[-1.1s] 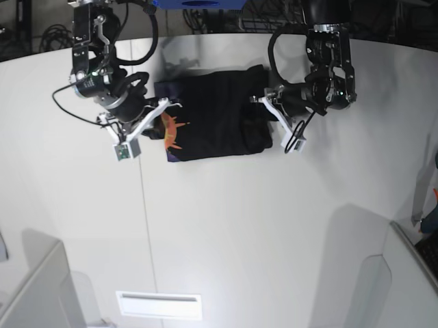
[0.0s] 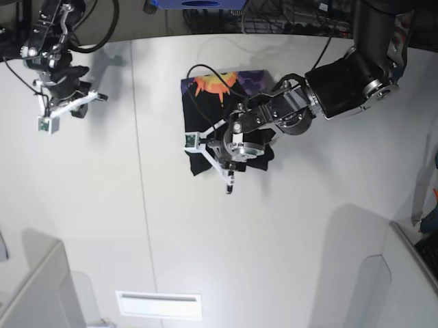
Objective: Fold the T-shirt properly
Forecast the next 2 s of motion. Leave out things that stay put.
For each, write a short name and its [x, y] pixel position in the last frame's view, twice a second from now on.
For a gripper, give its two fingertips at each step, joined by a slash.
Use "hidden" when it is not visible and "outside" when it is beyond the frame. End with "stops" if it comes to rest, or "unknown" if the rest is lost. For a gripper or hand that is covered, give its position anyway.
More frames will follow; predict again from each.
black printed T-shirt: [227, 121] [222, 122] [220, 120] [218, 118] [216, 115]
robot's left gripper: [225, 151]/[226, 145] [219, 152]/[220, 146] [203, 183]/[208, 142] [281, 204]/[281, 204] [316, 50]/[316, 50]
robot's right gripper: [80, 120]/[80, 120] [78, 121]/[78, 121] [79, 121]/[79, 121] [72, 100]/[71, 100] [64, 32]/[63, 32]

